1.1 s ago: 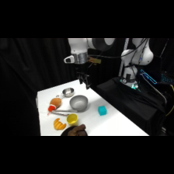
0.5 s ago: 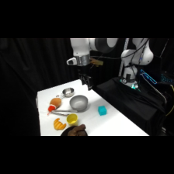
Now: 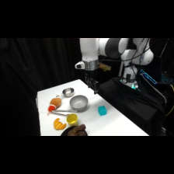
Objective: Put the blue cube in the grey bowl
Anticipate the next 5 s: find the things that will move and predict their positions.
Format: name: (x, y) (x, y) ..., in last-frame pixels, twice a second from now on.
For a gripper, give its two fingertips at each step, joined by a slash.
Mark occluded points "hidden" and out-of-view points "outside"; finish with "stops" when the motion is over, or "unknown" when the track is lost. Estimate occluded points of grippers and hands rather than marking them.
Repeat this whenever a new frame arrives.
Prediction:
blue cube: (102, 111) (102, 111) (102, 111) (102, 111) (102, 111) (102, 110) (103, 110) (103, 109) (101, 103) (93, 96) (86, 92)
black robot gripper: (89, 88)/(95, 94) (94, 92)/(100, 99) (97, 96)/(103, 104) (100, 100)/(105, 108) (101, 103)/(106, 111) (101, 105)/(106, 112) (101, 106)/(105, 112) (102, 106)/(105, 112) (100, 101)/(103, 106) (93, 94)/(95, 99) (85, 90)/(88, 95)

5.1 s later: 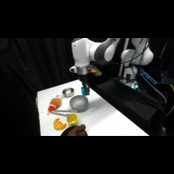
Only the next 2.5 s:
blue cube: (85, 91) (80, 92) (80, 96) (80, 100) (80, 104) (80, 104)
black robot gripper: (85, 90)/(87, 95) (80, 90)/(82, 95) (79, 94)/(81, 98) (79, 98)/(81, 102) (78, 96)/(79, 103) (77, 91)/(79, 98)

